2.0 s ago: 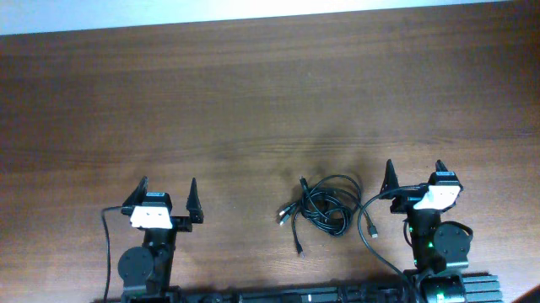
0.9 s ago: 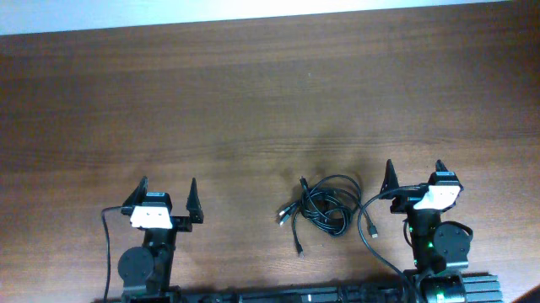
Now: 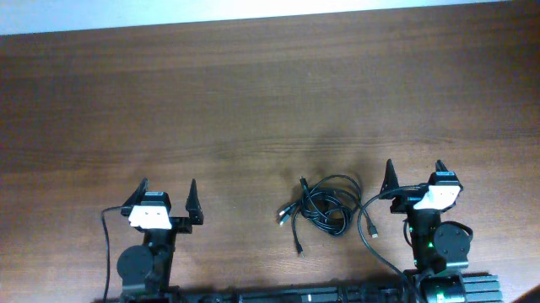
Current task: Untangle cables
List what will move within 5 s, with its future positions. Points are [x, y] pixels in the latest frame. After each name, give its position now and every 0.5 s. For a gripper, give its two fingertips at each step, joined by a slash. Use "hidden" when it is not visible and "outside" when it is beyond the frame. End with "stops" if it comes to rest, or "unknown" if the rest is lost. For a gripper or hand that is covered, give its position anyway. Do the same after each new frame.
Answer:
robot's left gripper: [148, 180]/[193, 180] [146, 181]/[191, 182] [147, 176]/[193, 177] [148, 172]/[193, 171] [155, 166]/[198, 166] [174, 161]/[218, 168] [185, 152]/[227, 162] [185, 128]/[229, 143] [193, 125]/[234, 140] stops
robot's right gripper: [391, 161]/[435, 161] [391, 161]/[435, 161] [391, 161]/[435, 161] [391, 161]/[435, 161] [391, 161]/[435, 161] [391, 161]/[435, 161] [391, 161]/[435, 161] [391, 161]/[435, 161] [391, 161]/[435, 161] [388, 158]/[431, 156] [374, 179]/[412, 178]

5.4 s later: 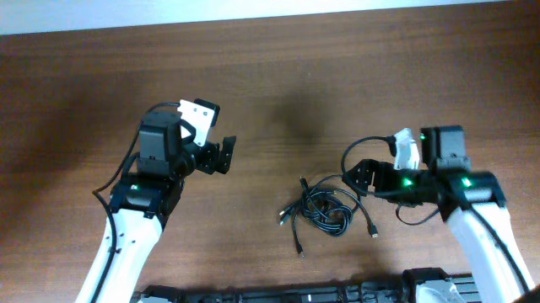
black cable bundle: [326, 209] [326, 209] [322, 209] [309, 170] [294, 117] [288, 96] [280, 103] [267, 115] [247, 127] [256, 136] [257, 141]
robot's left gripper: [194, 124]/[235, 139] [197, 116]/[237, 132] [199, 117]/[239, 133] [218, 120]/[254, 139] [234, 114]/[263, 114] [254, 110]/[275, 113] [251, 109]/[271, 116] [244, 112]/[270, 116] [246, 121]/[248, 122] [255, 134]/[256, 136] [258, 141]/[259, 143]
robot's right gripper: [345, 179]/[376, 187] [324, 197]/[359, 207] [314, 205]/[339, 206] [311, 173]/[311, 173] [302, 96]/[302, 96] [283, 93]/[283, 93] [278, 96]/[278, 96] [265, 106]/[265, 106] [272, 106]/[280, 102] [266, 134]/[273, 113] [275, 139]/[285, 116]

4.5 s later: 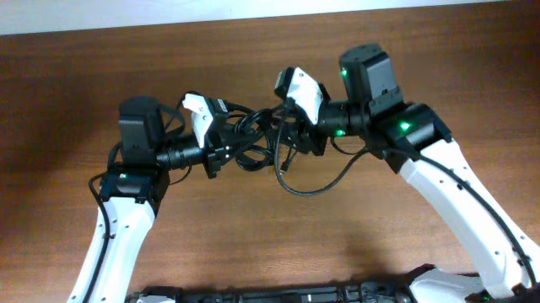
black cable bundle: [256, 136] [257, 141] [263, 132] [271, 123] [271, 116] [278, 124] [256, 104] [253, 97] [267, 107] [273, 111] [270, 104]
robot's left gripper: [255, 134]/[256, 136] [258, 141]/[259, 143] [260, 132]/[261, 135] [270, 123]/[271, 125] [268, 110]/[268, 112] [278, 113]/[279, 116] [249, 97]/[250, 98] [247, 89]/[249, 91] [267, 103]/[268, 105] [274, 107]/[275, 109] [278, 104]/[279, 106]
robot's right gripper: [266, 134]/[273, 113] [275, 139]/[285, 116] [280, 144]/[295, 121] [278, 130]/[285, 122] [279, 134]/[288, 123] [283, 129]/[283, 129] [273, 140]/[300, 114] [265, 139]/[290, 112] [271, 127]/[293, 108] [285, 115]/[286, 114] [287, 117]/[288, 117]

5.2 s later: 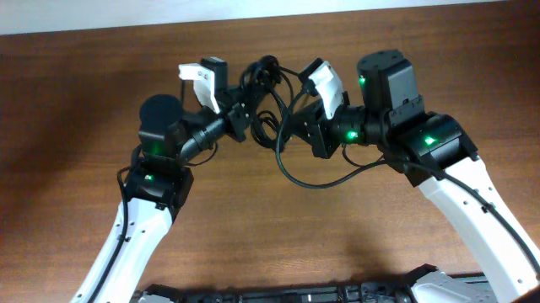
black cable bundle: [268, 101] [265, 98] [270, 97] [251, 92] [267, 126] [281, 157] [284, 160] [286, 159] [287, 156] [287, 148] [285, 129]
robot's left gripper: [260, 85]/[262, 85] [253, 77]/[255, 77] [286, 106]/[287, 108] [245, 78]/[247, 80] [268, 142]/[268, 145] [278, 150]/[277, 153] [243, 89]/[251, 145] [254, 108]/[257, 144] [265, 132]/[265, 136] [266, 134]/[266, 137] [264, 92]/[265, 93]
robot's right gripper: [283, 125]/[283, 125] [290, 129]/[310, 120] [302, 120]/[328, 117] [337, 130]/[370, 133] [308, 156]/[328, 113] [293, 146]/[293, 145] [297, 148]/[297, 147] [296, 142]/[296, 142] [298, 138]/[298, 138] [294, 137]/[294, 137] [298, 148]/[298, 148]

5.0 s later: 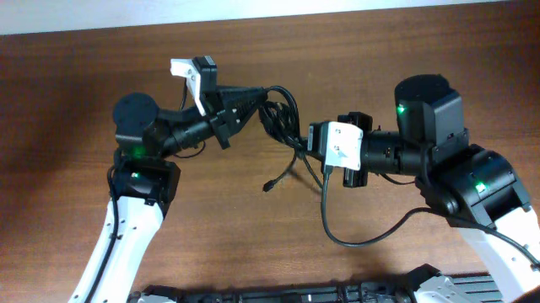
black cable bundle: [284, 128] [292, 171] [290, 164] [287, 160] [283, 159] [278, 142] [274, 128] [267, 131] [287, 155] [280, 152] [269, 146]
robot's left gripper: [263, 91]/[264, 92] [234, 79]/[247, 81] [269, 125]/[273, 157] [272, 137]/[270, 163] [267, 138]/[266, 160] [270, 152]/[270, 152] [241, 91]/[241, 91] [249, 108]/[249, 108] [277, 138]/[277, 138] [291, 167]/[291, 167] [249, 98]/[249, 98]
robot's right gripper: [298, 149]/[298, 149] [300, 156]/[300, 156] [301, 164]/[301, 163] [295, 158]/[295, 158] [291, 157]/[291, 157] [289, 148]/[289, 148] [298, 167]/[298, 167] [294, 144]/[302, 113] [287, 129]/[300, 96] [359, 58]/[404, 42] [342, 124]/[390, 105]

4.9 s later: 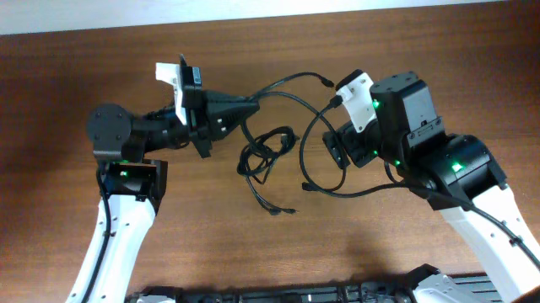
black cable bundle: [274, 149] [247, 132] [258, 146] [257, 152] [267, 171] [271, 176] [273, 178] [272, 177] [272, 178] [256, 143] [249, 97]
robot's left gripper: [258, 104]/[258, 104] [224, 85]/[224, 85] [256, 96]/[256, 96] [236, 83]/[236, 83] [183, 129]/[214, 113] [186, 153]/[216, 143] [233, 164]/[267, 171] [211, 164]/[245, 165] [225, 165]/[256, 171] [234, 156]/[234, 156] [247, 70]/[247, 70]
robot's right gripper: [327, 134]/[368, 105] [302, 126]/[345, 119] [258, 124]/[277, 128] [284, 134]/[297, 136] [288, 131]/[301, 134] [293, 126]/[307, 126] [293, 127]/[308, 126] [295, 127]/[310, 126] [296, 129]/[311, 128] [297, 129]/[311, 128] [267, 124]/[292, 108]

